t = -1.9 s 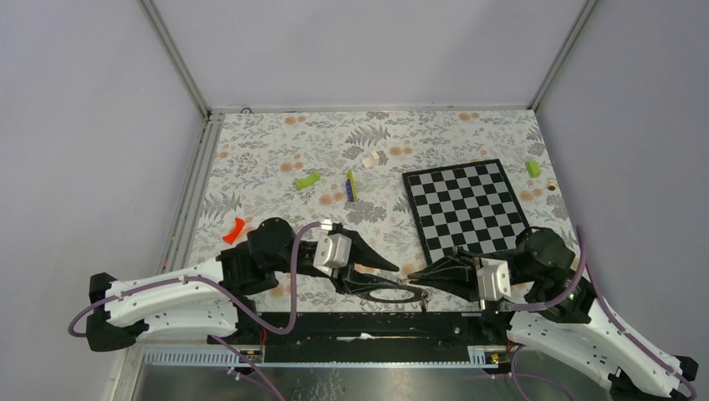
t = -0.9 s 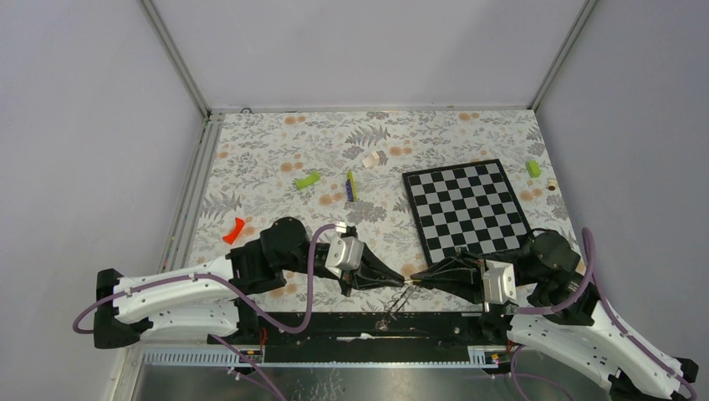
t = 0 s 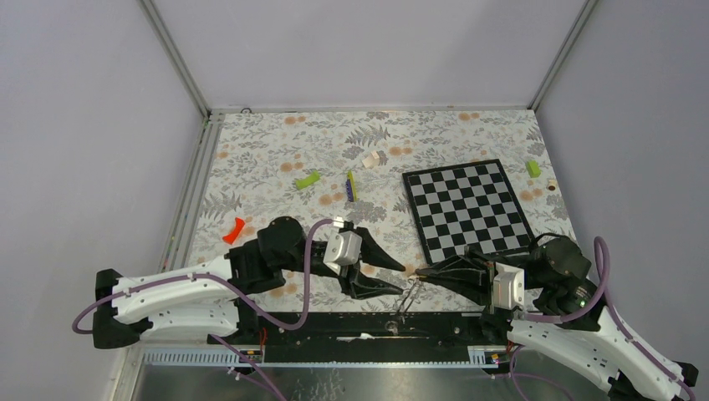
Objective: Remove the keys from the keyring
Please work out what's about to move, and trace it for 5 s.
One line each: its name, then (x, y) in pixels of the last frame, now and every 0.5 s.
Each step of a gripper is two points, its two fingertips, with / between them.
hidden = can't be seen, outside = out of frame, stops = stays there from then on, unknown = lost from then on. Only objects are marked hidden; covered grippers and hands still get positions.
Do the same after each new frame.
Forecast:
large metal keyring with keys: (407, 297) (412, 291) (406, 288) (411, 288) (409, 286) (408, 285) (408, 286) (410, 285) (411, 281) (422, 274) (412, 285)
robot's left gripper: (407, 271)/(405, 290) (413, 270)/(411, 288) (414, 263)/(413, 277) (413, 266)/(412, 270) (411, 269)/(411, 269) (408, 269)/(408, 269) (405, 267)/(405, 267) (405, 268)/(405, 268) (404, 268)/(404, 268) (401, 266)/(401, 266) (407, 260)/(407, 273)
robot's right gripper: (415, 274)/(415, 272) (415, 270)/(415, 268) (415, 266)/(415, 265) (414, 263)/(414, 261) (418, 259)/(418, 258) (422, 258)/(422, 256) (419, 263)/(419, 261) (414, 267)/(414, 265) (418, 259)/(418, 257) (425, 252)/(426, 250) (424, 253)/(424, 251)

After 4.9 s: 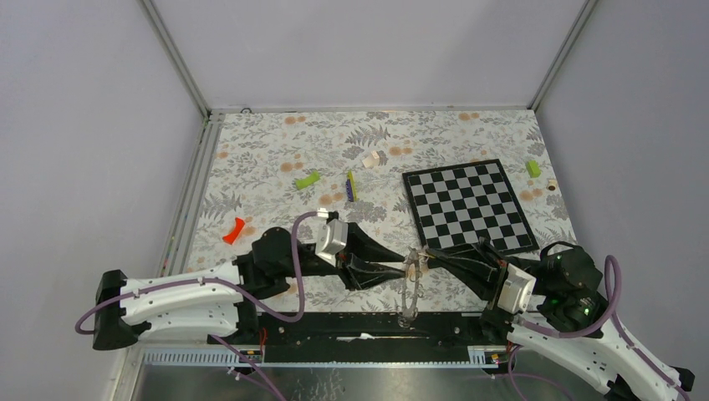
robot's left gripper: (406, 260)/(406, 273) (412, 256)/(413, 272) (417, 253)/(418, 271) (418, 254)/(419, 268) (419, 261)/(419, 261) (414, 258)/(414, 258) stops

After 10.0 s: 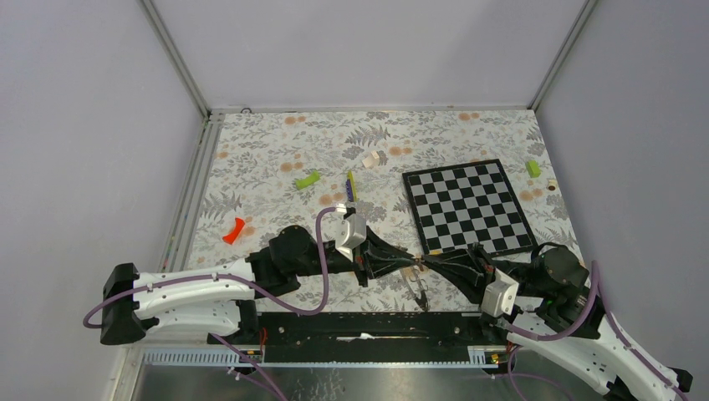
large metal keyring with keys: (412, 280) (419, 281) (407, 279) (409, 278) (416, 279) (422, 281) (422, 282) (420, 280) (420, 287) (423, 283) (427, 282)
robot's left gripper: (415, 260)/(415, 260) (416, 254)/(417, 258) (417, 249)/(419, 265) (417, 247)/(420, 269) (421, 251)/(423, 272) (426, 258)/(428, 274) (428, 268)/(428, 268) (426, 267)/(426, 267) (426, 267)/(426, 268) (427, 262)/(428, 275) (431, 263)/(431, 276)

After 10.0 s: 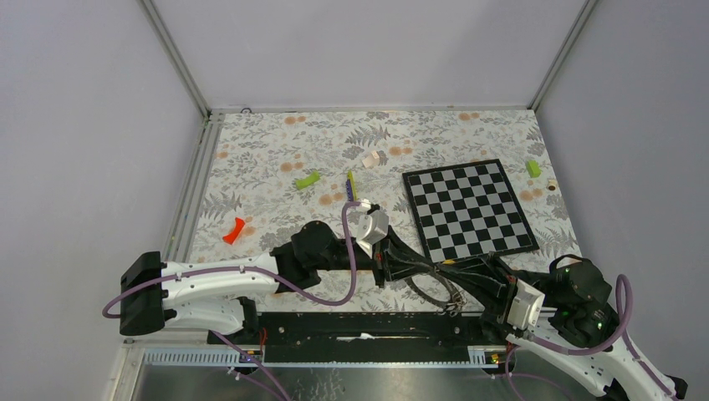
large metal keyring with keys: (432, 286) (432, 285) (433, 287) (433, 288) (428, 288) (427, 290) (428, 292) (426, 290) (425, 290) (429, 296) (429, 301)
robot's left gripper: (435, 268)/(435, 269) (435, 260)/(435, 278) (437, 261)/(437, 279) (437, 263)/(435, 287) (433, 264)/(430, 290) (430, 260)/(429, 285) (435, 271)/(432, 293) (438, 272)/(434, 293) (439, 274)/(436, 292) (439, 280)/(437, 287) (438, 284)/(438, 284)

